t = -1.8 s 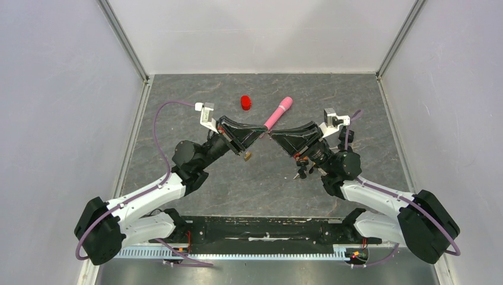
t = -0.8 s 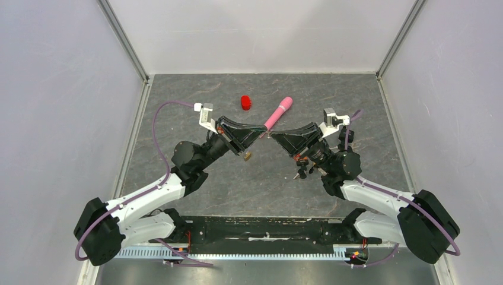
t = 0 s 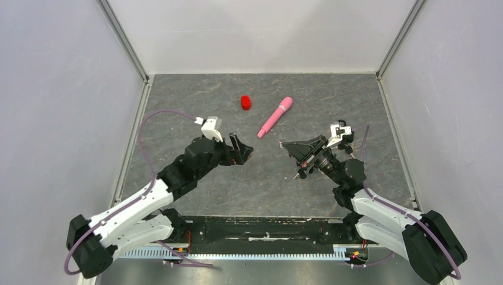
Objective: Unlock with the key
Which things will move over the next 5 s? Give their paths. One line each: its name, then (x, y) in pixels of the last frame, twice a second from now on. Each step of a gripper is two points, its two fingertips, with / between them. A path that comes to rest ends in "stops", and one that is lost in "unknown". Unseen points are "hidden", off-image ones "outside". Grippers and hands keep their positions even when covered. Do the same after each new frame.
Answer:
small brass padlock: (247, 155) (247, 155) hidden hidden (246, 142) (246, 127) (247, 116) (248, 114) (249, 116) stops
small silver key: (281, 144) (282, 146) (282, 146) (283, 147) (281, 148) (273, 146) (264, 139) (261, 134) (260, 130) stops
robot's left gripper: (233, 147)/(252, 148) (230, 161)/(246, 164) (243, 154)/(250, 157) (246, 153)/(251, 155) (249, 154)/(249, 154) (246, 124)/(246, 124) (250, 118)/(250, 118) (251, 114)/(251, 114) (251, 117)/(251, 116) stops
robot's right gripper: (283, 142)/(283, 142) (284, 145)/(284, 145) (285, 144)/(285, 144) (285, 145)/(285, 145) (284, 147)/(284, 147) (278, 143)/(278, 143) (266, 134)/(266, 134) (264, 132)/(264, 132) (265, 128)/(265, 128) stops

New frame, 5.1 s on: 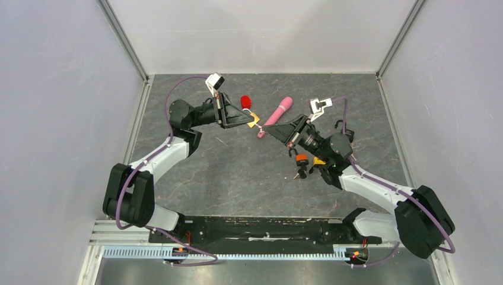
small brass padlock: (251, 117) (252, 119) (252, 120) (252, 117) (254, 117) (257, 118) (261, 120) (262, 126) (257, 130) (253, 129) (252, 131)
small silver key: (260, 128) (261, 128) (262, 128) (262, 124) (262, 126) (264, 126) (267, 126) (267, 133) (263, 136) (260, 136) (259, 138)
robot's left gripper: (254, 118)/(254, 118) (255, 118)/(255, 118) (255, 123)/(255, 123) (254, 117)/(254, 117) (256, 117)/(256, 117) (261, 123)/(261, 123) (264, 121)/(264, 121) (265, 128)/(265, 128) (258, 130)/(258, 130) stops
robot's right gripper: (264, 126)/(264, 126) (264, 125)/(264, 125) (264, 124)/(264, 124) (264, 122)/(264, 122) (264, 124)/(264, 124) (266, 125)/(266, 125) (267, 124)/(267, 124) (267, 130)/(267, 130) (265, 134)/(263, 136) (276, 133)/(282, 126) (264, 157)/(268, 150)

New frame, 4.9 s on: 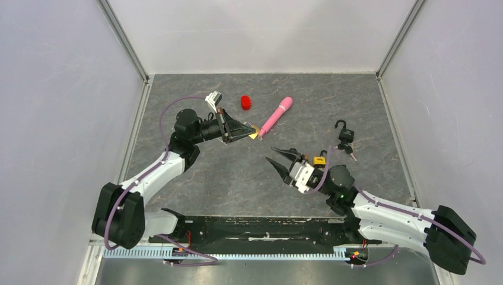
robot's right gripper: (265, 157)/(270, 148) (260, 151)/(264, 145) (256, 147)/(258, 143) (258, 143)/(258, 142) (257, 141)/(257, 141) (253, 148)/(262, 136) (252, 153)/(266, 133) (250, 148)/(261, 133) (250, 145)/(258, 133) (251, 141)/(256, 135) (254, 144)/(259, 137)

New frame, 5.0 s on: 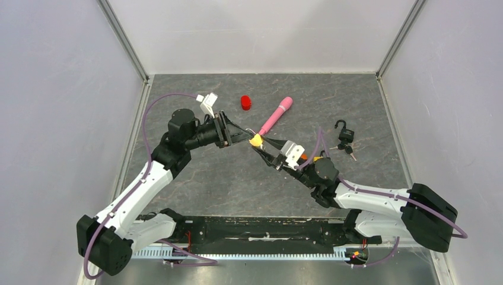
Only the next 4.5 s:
small brass padlock: (255, 139) (255, 142) (252, 146) (255, 148) (257, 150) (260, 146) (260, 156) (263, 166) (267, 167) (272, 167)
small silver key: (261, 146) (263, 149) (261, 153) (263, 155) (266, 156) (268, 151) (269, 160) (271, 170) (275, 171) (279, 172)
robot's left gripper: (247, 136)/(253, 135) (246, 133)/(252, 131) (243, 140)/(248, 138) (231, 127)/(241, 128) (248, 134)/(251, 142) (251, 145)/(251, 145) (247, 153)/(251, 152) (226, 165)/(236, 161) (192, 151)/(209, 146) (154, 150)/(175, 144)
robot's right gripper: (254, 144)/(259, 137) (254, 148)/(259, 140) (252, 151)/(257, 143) (255, 154)/(260, 146) (257, 156)/(261, 147) (259, 151)/(264, 143) (261, 160)/(266, 152) (262, 171)/(267, 165) (271, 168)/(276, 162) (279, 155)/(300, 143)

